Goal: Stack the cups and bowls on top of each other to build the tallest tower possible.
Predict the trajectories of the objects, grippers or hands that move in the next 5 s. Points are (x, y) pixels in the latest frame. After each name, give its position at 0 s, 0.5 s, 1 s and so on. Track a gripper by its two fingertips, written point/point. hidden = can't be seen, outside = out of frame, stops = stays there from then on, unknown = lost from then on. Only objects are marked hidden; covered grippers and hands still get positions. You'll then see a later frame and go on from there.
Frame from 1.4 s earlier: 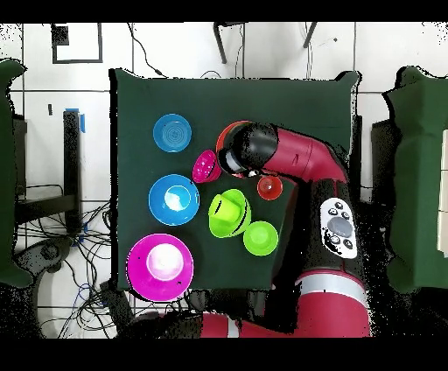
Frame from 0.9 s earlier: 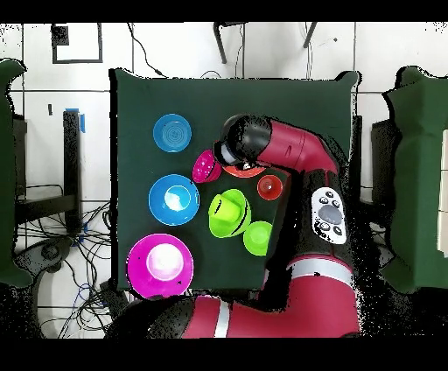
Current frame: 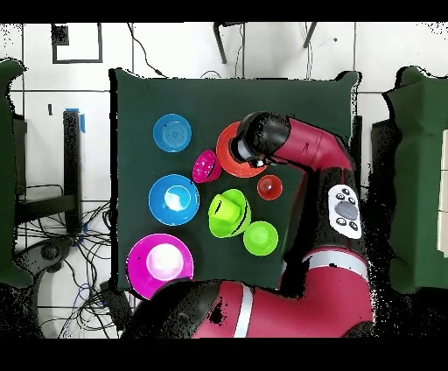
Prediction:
gripper: (251, 146)/(257, 159) (253, 146)/(258, 159) (253, 144)/(259, 157) (255, 145)/(260, 157) (258, 145)/(263, 158) (258, 145)/(264, 158) (258, 145)/(264, 158) (261, 147)/(266, 159) (263, 150)/(268, 162) stops

